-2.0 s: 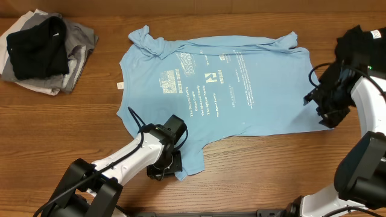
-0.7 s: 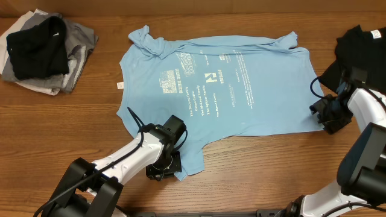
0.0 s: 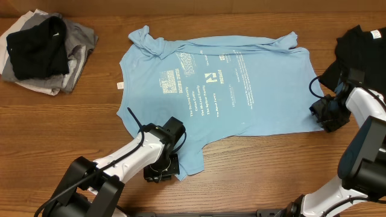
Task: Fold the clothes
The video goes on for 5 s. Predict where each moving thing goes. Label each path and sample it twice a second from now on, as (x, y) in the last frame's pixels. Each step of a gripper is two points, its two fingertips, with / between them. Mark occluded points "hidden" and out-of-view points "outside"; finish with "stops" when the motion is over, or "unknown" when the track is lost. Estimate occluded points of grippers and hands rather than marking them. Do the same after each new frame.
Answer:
light blue t-shirt: (213, 94) (213, 94) (213, 94) (213, 94) (213, 94) (213, 94) (213, 94) (213, 94) (213, 95) (212, 100) (211, 107)
robot's left gripper: (164, 180)/(165, 180) (164, 180)/(164, 180) (164, 180)/(164, 180) (154, 178)/(176, 175) (159, 173)/(179, 171) (166, 171)/(174, 170) (168, 170)/(173, 169) (167, 168)/(176, 167) (172, 170)/(172, 170) (161, 173)/(161, 173) (150, 185)/(150, 185)
robot's right gripper: (314, 115)/(323, 127) (313, 116)/(322, 128) (314, 117)/(322, 127) (318, 118)/(322, 124) (318, 118)/(322, 124) (320, 120)/(320, 121) (320, 120)/(320, 120) (320, 120)/(320, 120) (320, 120)/(320, 120) (316, 127)/(316, 127) (322, 136)/(322, 136)

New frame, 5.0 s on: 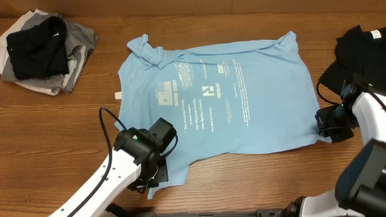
light blue t-shirt: (211, 107) (214, 107) (218, 106) stops
robot's left gripper: (150, 184)/(151, 184) (146, 192)/(146, 192) (151, 163)/(151, 163) (140, 138)/(140, 138) (143, 128)/(143, 128) (135, 118)/(136, 118) (137, 115)/(143, 113) (123, 125)/(146, 118) (126, 129)/(155, 120) stops
robot's right gripper: (322, 136)/(322, 136) (336, 135)/(336, 135) (337, 120)/(337, 121) (327, 112)/(327, 113) (315, 101)/(315, 102) (315, 101)/(316, 102) (308, 97)/(312, 105) (299, 102)/(309, 119) (295, 104)/(306, 121) (293, 108)/(303, 124) (292, 109)/(300, 123)

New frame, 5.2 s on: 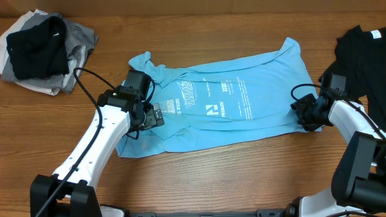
light blue t-shirt: (219, 106) (219, 106) (219, 106) (219, 106) (219, 106) (219, 106) (219, 106) (219, 106) (217, 106) (212, 109) (203, 119)
robot's left gripper: (127, 130)/(155, 120) (127, 130)/(155, 120) (127, 129)/(155, 121) (127, 126)/(156, 118) (145, 122)/(172, 119) (183, 132)/(185, 132) (176, 142)/(176, 142) (162, 137)/(162, 137) (161, 137)/(161, 137) (143, 140)/(143, 140) (130, 158)/(130, 157)
robot's right gripper: (293, 109)/(300, 120) (295, 109)/(299, 116) (297, 100)/(299, 103) (292, 88)/(302, 104) (287, 60)/(302, 78) (293, 97)/(300, 104) (293, 115)/(294, 115) (298, 118)/(299, 119) (299, 120)/(299, 120) (300, 127)/(300, 127) (302, 133)/(302, 133)

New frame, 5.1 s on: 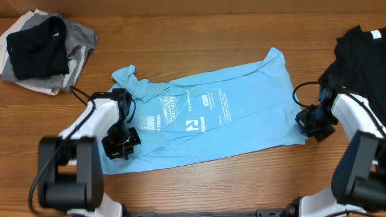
robot's left gripper: (127, 159)/(127, 159) (116, 135)/(137, 124) (131, 120)/(153, 107) (138, 108)/(155, 97) (137, 98)/(152, 88) (134, 96)/(148, 87) (137, 98)/(150, 89) (141, 94)/(146, 91) stops
robot's right gripper: (303, 133)/(303, 133) (303, 91)/(313, 103) (285, 50)/(305, 69) (281, 56)/(300, 75) (280, 57)/(300, 75) (280, 57)/(300, 75) (281, 57)/(300, 75) (283, 47)/(299, 62) (265, 44)/(279, 56) (266, 38)/(286, 45) (268, 47)/(287, 51)

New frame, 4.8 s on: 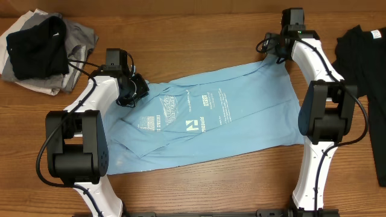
light blue t-shirt: (201, 121) (201, 121) (201, 121) (201, 120) (201, 120) (202, 119) (202, 121) (201, 125) (199, 128) stops
robot's left gripper: (141, 96)/(146, 92) (141, 96)/(146, 92) (141, 96)/(146, 92) (141, 96)/(146, 92) (143, 96)/(144, 96) (139, 95)/(139, 95) (134, 99)/(134, 99) (131, 110)/(131, 110) (127, 128)/(128, 128) (125, 132)/(126, 132) (124, 131)/(125, 131)
robot's right gripper: (266, 47)/(287, 52) (268, 44)/(287, 48) (264, 48)/(282, 52) (270, 52)/(278, 53) (280, 54)/(280, 54) (287, 43)/(287, 43) (290, 58)/(290, 58) (301, 69)/(302, 69) (299, 79)/(299, 79) (298, 89)/(298, 89) (301, 97)/(301, 97)

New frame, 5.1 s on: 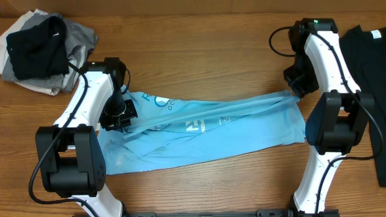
light blue t-shirt: (198, 130) (198, 130) (198, 131) (198, 131) (198, 131) (198, 131) (198, 131) (195, 132) (188, 132) (184, 131) (184, 131)
robot's left gripper: (124, 132)/(125, 131) (124, 143)/(126, 142) (117, 145)/(130, 141) (134, 118)/(136, 117) (141, 118)/(141, 118) (143, 130)/(143, 130) (142, 131)/(142, 131) (132, 134)/(132, 134) (113, 130)/(113, 130) (91, 121)/(91, 121) (79, 104)/(88, 96)
robot's right gripper: (301, 98)/(301, 98) (298, 103)/(298, 103) (290, 95)/(311, 110) (274, 90)/(294, 100) (276, 109)/(276, 109) (279, 118)/(279, 118) (281, 121)/(281, 121) (283, 121)/(283, 121) (280, 120)/(280, 120) (277, 109)/(277, 109) (304, 70)/(331, 89)

